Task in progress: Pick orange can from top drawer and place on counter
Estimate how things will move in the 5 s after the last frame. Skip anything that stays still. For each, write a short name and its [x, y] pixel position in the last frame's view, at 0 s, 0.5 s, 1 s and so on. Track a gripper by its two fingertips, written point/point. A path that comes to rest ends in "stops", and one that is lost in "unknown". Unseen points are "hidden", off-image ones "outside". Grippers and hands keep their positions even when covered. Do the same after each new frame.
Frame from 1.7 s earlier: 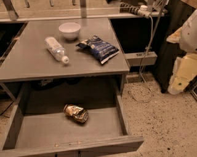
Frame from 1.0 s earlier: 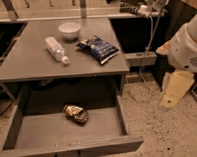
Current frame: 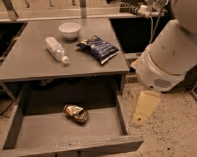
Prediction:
robot gripper: [135, 126]/[131, 65] [113, 119]/[116, 67] [106, 118]/[113, 69] [102, 122]/[109, 75] [88, 127]/[95, 84] [75, 130]/[84, 91] [68, 132]/[78, 95] [63, 134]/[76, 99] [63, 136]/[77, 102] [62, 133]/[76, 100] [61, 132]/[75, 100]

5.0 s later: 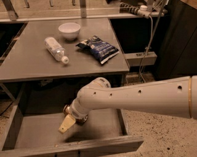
crumpled orange can: [75, 114] [72, 115] [69, 116] [68, 116] [67, 116] [62, 112] [56, 109] [50, 105] [45, 97] [39, 90] [34, 85]
robot gripper: [61, 132]/[75, 100] [62, 131]/[75, 103] [64, 128]/[73, 107] [66, 126]/[71, 111] [66, 126]/[71, 111] [60, 124]/[66, 107] [55, 121]/[61, 103] [50, 117]/[55, 98] [44, 111]/[50, 91] [39, 104]/[44, 83] [34, 98]/[39, 78]

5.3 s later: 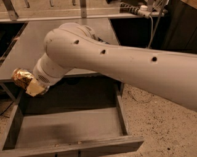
crumpled orange can: [30, 82] [21, 69] [20, 64] [22, 62] [24, 60] [27, 59] [29, 59] stops
robot gripper: [30, 95]/[36, 75] [21, 82]/[27, 62] [19, 76]/[26, 57] [21, 73]/[28, 55] [23, 71]/[30, 53] [25, 69]/[32, 53] [27, 68]/[34, 52] [27, 67]/[34, 52] [27, 67]/[34, 52] [25, 68]/[37, 49] [20, 71]/[45, 41]

